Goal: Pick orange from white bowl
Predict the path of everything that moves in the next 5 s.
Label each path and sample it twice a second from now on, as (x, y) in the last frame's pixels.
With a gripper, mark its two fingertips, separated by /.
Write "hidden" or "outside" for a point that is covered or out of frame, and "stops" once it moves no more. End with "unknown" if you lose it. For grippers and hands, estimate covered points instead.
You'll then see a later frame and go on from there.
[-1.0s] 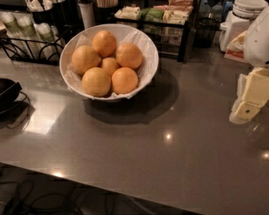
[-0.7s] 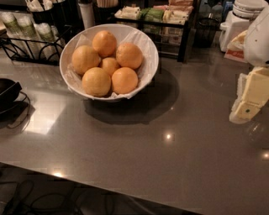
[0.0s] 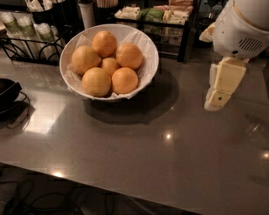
robot gripper: (211, 108)/(201, 38) (197, 101)/(186, 32) (193, 99)/(183, 31) (179, 93)/(170, 27) (169, 89)/(159, 26) (164, 86)/(154, 24) (156, 80)/(144, 21) (153, 74)/(145, 19) (150, 73)/(141, 19) (144, 72)/(136, 20) (139, 71)/(131, 20)

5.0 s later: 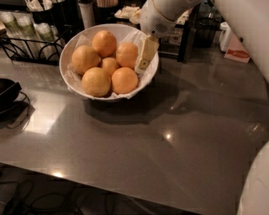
robot gripper: (139, 71)/(131, 20) (135, 72)/(128, 22) (133, 71)/(126, 24) (129, 67)/(123, 30) (129, 67)/(123, 36) (129, 67)/(124, 41) (129, 68)/(124, 42) (129, 68)/(124, 43) stops

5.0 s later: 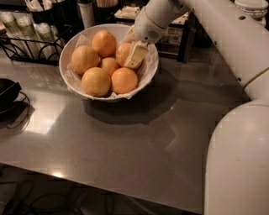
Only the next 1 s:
orange: (129, 56) (129, 52) (132, 47)
robot gripper: (129, 66)/(124, 45) (129, 62)/(124, 40) (134, 58)/(127, 32)

